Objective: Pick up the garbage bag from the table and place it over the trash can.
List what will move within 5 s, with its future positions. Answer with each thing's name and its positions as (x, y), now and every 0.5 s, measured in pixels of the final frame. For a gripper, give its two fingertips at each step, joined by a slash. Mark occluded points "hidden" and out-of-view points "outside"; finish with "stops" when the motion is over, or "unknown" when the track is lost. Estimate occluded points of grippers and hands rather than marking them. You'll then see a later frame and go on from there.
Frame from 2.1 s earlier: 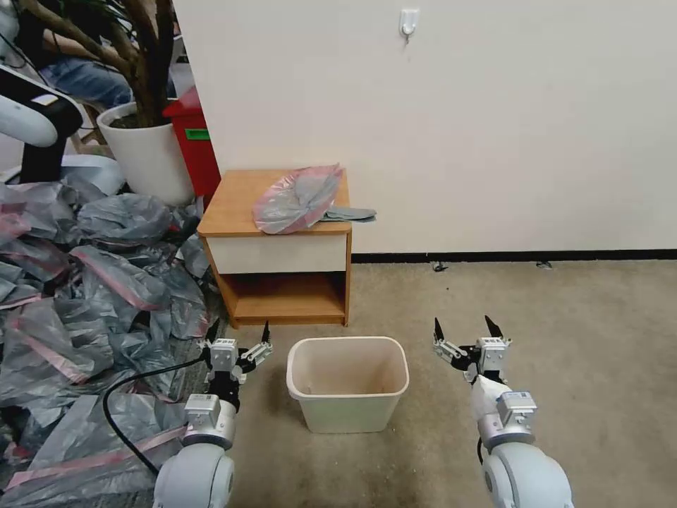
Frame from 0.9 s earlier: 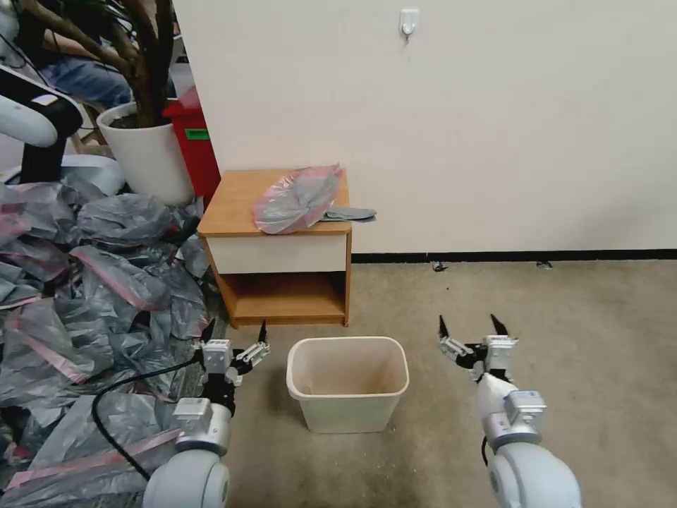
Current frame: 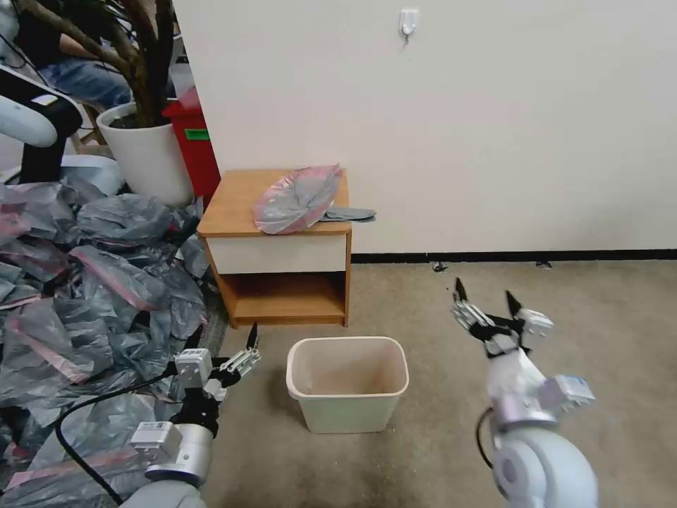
gray garbage bag with pink rim: (307, 200) (307, 200) (307, 200) (307, 200) (307, 200) (307, 201) (307, 201) (306, 216) (300, 285) (280, 359) (278, 364)
robot's left gripper: (203, 328)/(255, 325) (196, 329)/(248, 325) (185, 334)/(237, 328) (178, 339)/(231, 332) (171, 340)/(226, 333) (165, 342)/(221, 335) (162, 342)/(219, 335) (163, 343)/(219, 335) (171, 339)/(226, 332) stops
robot's right gripper: (500, 291)/(454, 277) (400, 267)/(387, 233) (364, 239)/(353, 205) (361, 231)/(350, 199) (361, 227)/(350, 196) (361, 218)/(355, 200) (360, 209)/(360, 209) (362, 214)/(362, 213) (368, 251)/(368, 251) (334, 347)/(334, 347) (341, 354)/(341, 354)

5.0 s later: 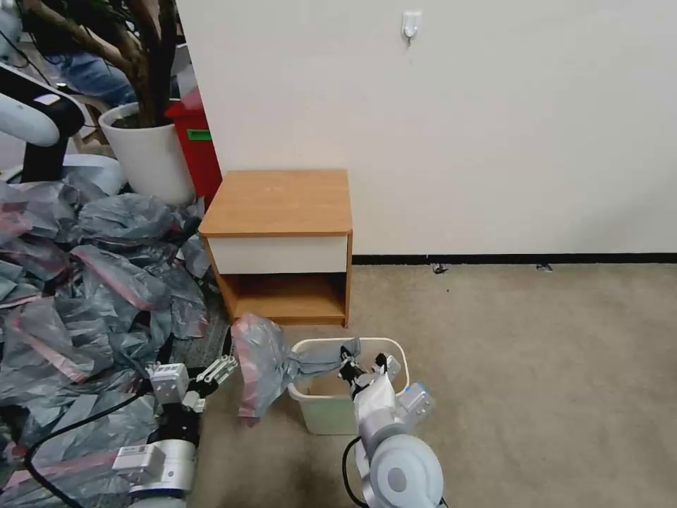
gray garbage bag with pink rim: (278, 364) (275, 365) (273, 368) (305, 357) (311, 354) (310, 353) stops
robot's left gripper: (174, 337)/(230, 331) (174, 336)/(230, 331) (179, 339)/(235, 334) (187, 344)/(241, 340) (191, 345)/(245, 342) (267, 320)/(310, 326) (286, 356)/(327, 347) (277, 369)/(318, 360) (274, 370)/(313, 362) (280, 373)/(304, 369) (279, 378)/(300, 374)
robot's right gripper: (341, 354)/(341, 354) (349, 366)/(333, 356) (382, 358)/(346, 346) (392, 334)/(353, 324) (409, 317)/(370, 305) (422, 313)/(382, 300) (436, 322)/(396, 308) stops

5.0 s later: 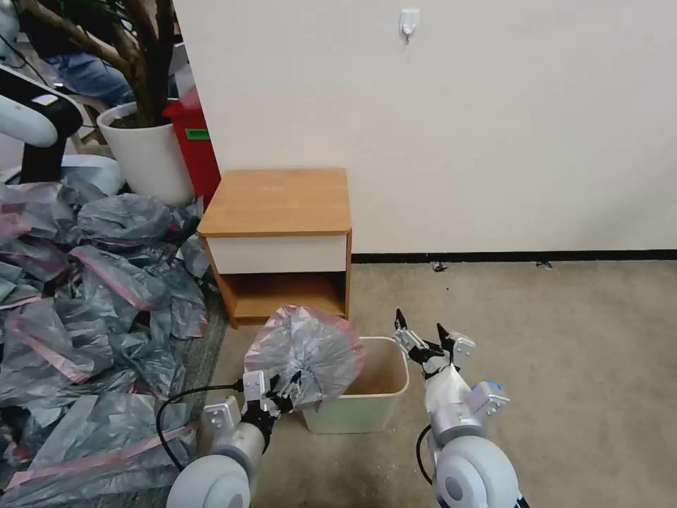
gray garbage bag with pink rim: (306, 356) (307, 355) (309, 355) (310, 355) (312, 354) (314, 354) (314, 355) (312, 355) (304, 341) (309, 338) (315, 335)
beige trash can: (347, 383) (347, 383) (347, 383) (347, 383) (347, 383) (347, 383) (350, 383) (346, 380) (340, 361) (343, 360) (345, 357)
robot's left gripper: (279, 378)/(300, 374) (281, 379)/(303, 374) (278, 377)/(299, 373) (281, 378)/(300, 373) (282, 375)/(300, 371) (285, 376)/(303, 371) (297, 378)/(302, 376) (296, 374)/(297, 373) (286, 353)/(288, 353) (294, 347)/(296, 347) (300, 342)/(301, 342)
robot's right gripper: (438, 326)/(399, 311) (440, 327)/(402, 312) (440, 327)/(403, 312) (441, 328)/(405, 314) (442, 329)/(407, 315) (444, 330)/(409, 316) (447, 329)/(415, 315) (453, 319)/(415, 304) (396, 315)/(359, 306) (343, 333)/(308, 321) (350, 335)/(317, 326)

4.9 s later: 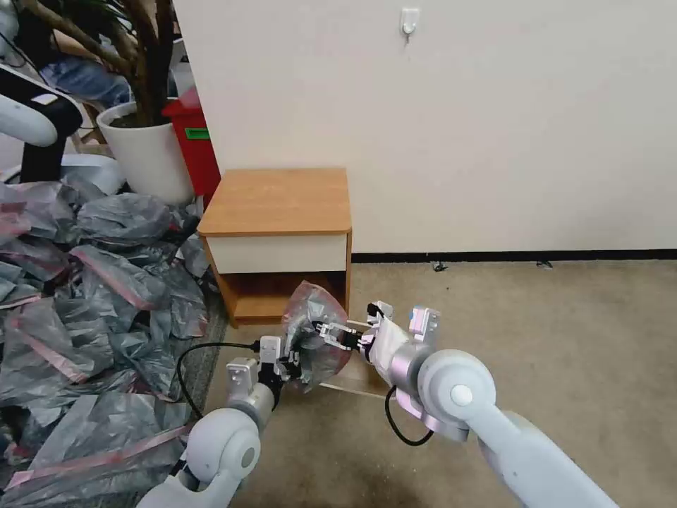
gray garbage bag with pink rim: (314, 335) (316, 335) (316, 336) (317, 339) (320, 341) (333, 334) (343, 331) (341, 327) (339, 324) (337, 320) (333, 318)
beige trash can: (345, 357) (346, 357) (346, 358) (345, 360) (346, 363) (349, 359) (348, 350) (341, 342) (334, 333) (329, 326) (326, 323)
robot's left gripper: (299, 342)/(300, 342) (299, 341)/(301, 341) (299, 343)/(301, 343) (298, 345)/(300, 346) (296, 349)/(298, 349) (297, 344)/(299, 344) (297, 334)/(299, 334) (288, 315)/(289, 315) (281, 303)/(283, 303) (279, 302)/(280, 302) (274, 301)/(276, 300)
robot's right gripper: (349, 334)/(315, 324) (345, 332)/(324, 327) (332, 331)/(332, 331) (334, 328)/(334, 328) (347, 316)/(347, 316) (375, 305)/(375, 305) (397, 307)/(397, 307) (409, 310)/(409, 310) (409, 318)/(409, 318) (408, 327)/(408, 327) (426, 324)/(405, 322)

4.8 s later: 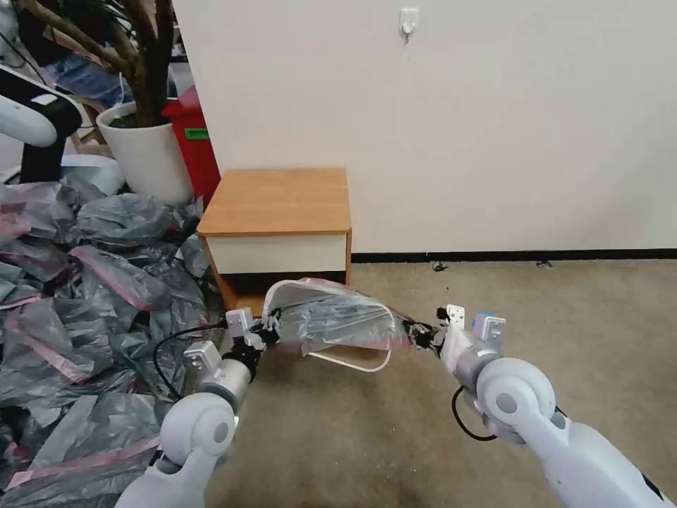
robot's left gripper: (277, 303)/(278, 302) (273, 301)/(274, 300) (271, 308)/(272, 308) (272, 313)/(273, 313) (277, 320)/(278, 320) (279, 321)/(280, 321) (273, 315)/(274, 315) (274, 317)/(275, 316) (279, 317)/(280, 316) (282, 318)/(283, 318) (283, 322)/(284, 322)
robot's right gripper: (419, 325)/(407, 324) (432, 330)/(398, 327) (447, 311)/(405, 310) (454, 292)/(413, 287) (433, 305)/(395, 296) (434, 298)/(397, 287) (436, 304)/(401, 286) (378, 339)/(350, 311) (376, 334)/(350, 305) (370, 330)/(345, 304) (361, 322)/(350, 310)

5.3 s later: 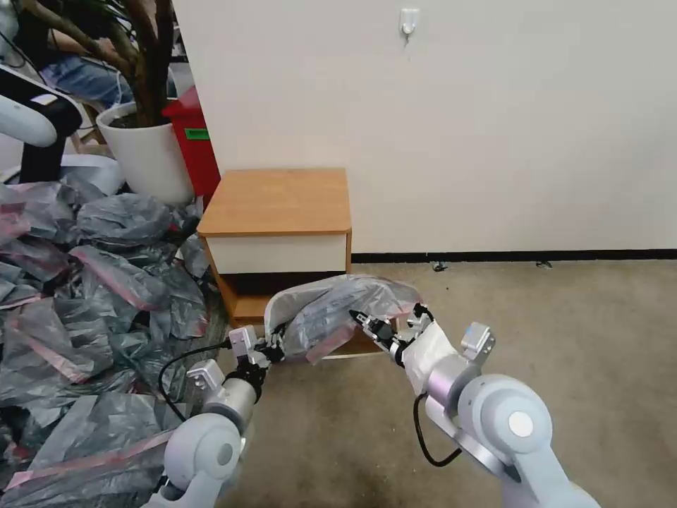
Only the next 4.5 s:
gray garbage bag with pink rim: (341, 313) (337, 311) (334, 308) (333, 306) (329, 305) (326, 305) (326, 308) (321, 310) (314, 309) (309, 311)
beige trash can: (331, 319) (326, 315) (322, 311) (319, 307) (315, 306) (312, 306) (312, 308) (311, 310) (306, 308) (301, 311)
robot's left gripper: (283, 323)/(284, 323) (280, 323)/(281, 323) (273, 317)/(274, 317) (270, 316)/(272, 315) (268, 317)/(269, 316) (265, 318)/(266, 318) (270, 325)/(271, 325) (267, 327)/(268, 326) (264, 326)/(265, 325) (258, 320)/(259, 320)
robot's right gripper: (355, 317)/(352, 314) (354, 314)/(354, 314) (361, 316)/(361, 316) (368, 322)/(368, 322) (371, 323)/(371, 323) (370, 329)/(370, 328) (378, 333)/(374, 330) (391, 340)/(376, 331) (407, 343)/(373, 328) (411, 316)/(376, 312)

